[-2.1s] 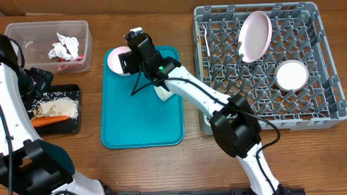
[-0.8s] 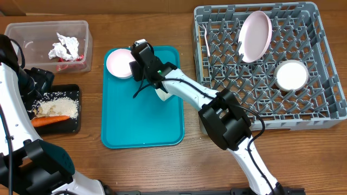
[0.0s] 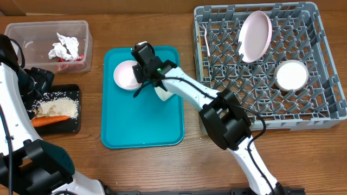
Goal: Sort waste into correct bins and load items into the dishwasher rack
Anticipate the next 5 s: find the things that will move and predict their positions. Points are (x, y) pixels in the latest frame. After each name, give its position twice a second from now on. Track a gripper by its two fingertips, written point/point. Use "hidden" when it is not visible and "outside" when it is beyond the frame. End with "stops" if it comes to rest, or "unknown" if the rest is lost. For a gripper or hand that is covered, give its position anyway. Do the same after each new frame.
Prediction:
small pink bowl: (128, 75) (128, 65) (181, 61) (234, 57) (278, 64) (304, 83) (309, 90) (304, 92) (311, 97) (318, 101) (316, 102)
robot's right gripper: (142, 68)/(143, 68) (142, 59)/(142, 59) (230, 21)/(230, 21) (280, 47)/(280, 47) (306, 75)/(306, 75) (313, 94)/(314, 95) (319, 95)/(320, 96) (311, 90)/(314, 92) (278, 74)/(297, 80) (283, 64)/(315, 77) (292, 85)/(316, 95)

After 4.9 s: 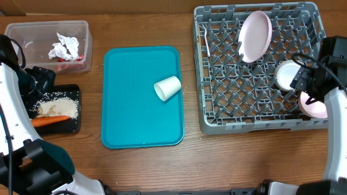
small pink bowl: (316, 102) (316, 102) (316, 102) (293, 90) (271, 79) (250, 71) (233, 77) (233, 83) (243, 82) (248, 88) (250, 102)
robot's right gripper: (299, 83)/(324, 94) (285, 91)/(305, 98) (291, 94)/(303, 99) (299, 97)/(299, 97) (293, 72)/(293, 72) (248, 71)/(248, 71) (237, 79)/(237, 79) (235, 85)/(235, 85) (248, 83)/(248, 83) (258, 85)/(260, 87) (279, 70)/(300, 83)

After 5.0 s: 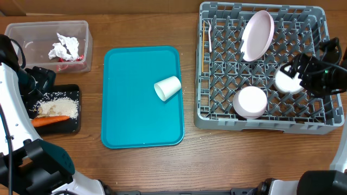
white cup: (168, 88) (168, 88) (168, 88) (168, 88) hidden hidden hidden (168, 95) (171, 96) stops
robot's right gripper: (279, 70)/(300, 83) (213, 59)/(233, 59) (157, 85)/(184, 80) (158, 88)/(183, 78) (159, 92)/(181, 80) (159, 96)/(180, 84) (156, 109)/(175, 99) (155, 84)/(179, 72) (164, 69)/(187, 56) (160, 74)/(185, 69) (159, 90)/(184, 87)

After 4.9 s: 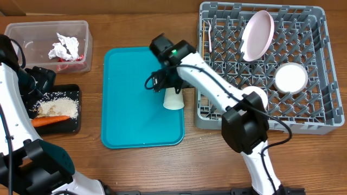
white cup: (173, 96) (173, 97) (173, 97) (176, 94) (191, 74) (206, 55) (228, 37) (245, 25) (240, 23) (235, 31) (233, 37)
robot's right gripper: (160, 89)/(185, 86) (160, 92)/(184, 90) (164, 94)/(183, 92) (167, 96)/(180, 95) (168, 95)/(180, 94) (170, 58)/(185, 58) (238, 27)/(253, 32) (244, 16)/(259, 21) (236, 11)/(250, 14) (230, 27)/(244, 28) (229, 32)/(242, 33)

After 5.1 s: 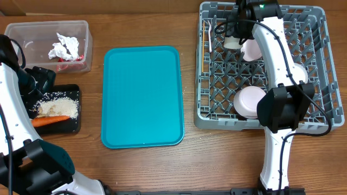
white cup: (233, 38) (234, 44) (228, 61) stops
robot's right gripper: (229, 33)/(242, 34) (228, 40)/(243, 41) (221, 52)/(247, 55) (235, 34)/(266, 39) (239, 98)/(271, 103) (236, 113)/(267, 120) (229, 98)/(257, 101) (232, 108)/(257, 103) (240, 110)/(267, 104) (243, 113)/(272, 107) (250, 111)/(279, 108)

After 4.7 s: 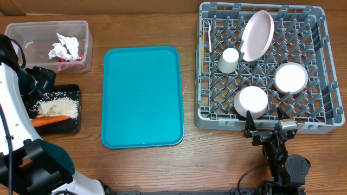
robot's left gripper: (39, 114)/(52, 86) (39, 114)/(52, 86) (39, 114)/(53, 86) (39, 114)/(52, 86) (47, 102)/(65, 75) (92, 85)/(118, 78) (92, 104)/(120, 103) (90, 112)/(119, 111) (91, 114)/(120, 114) stops

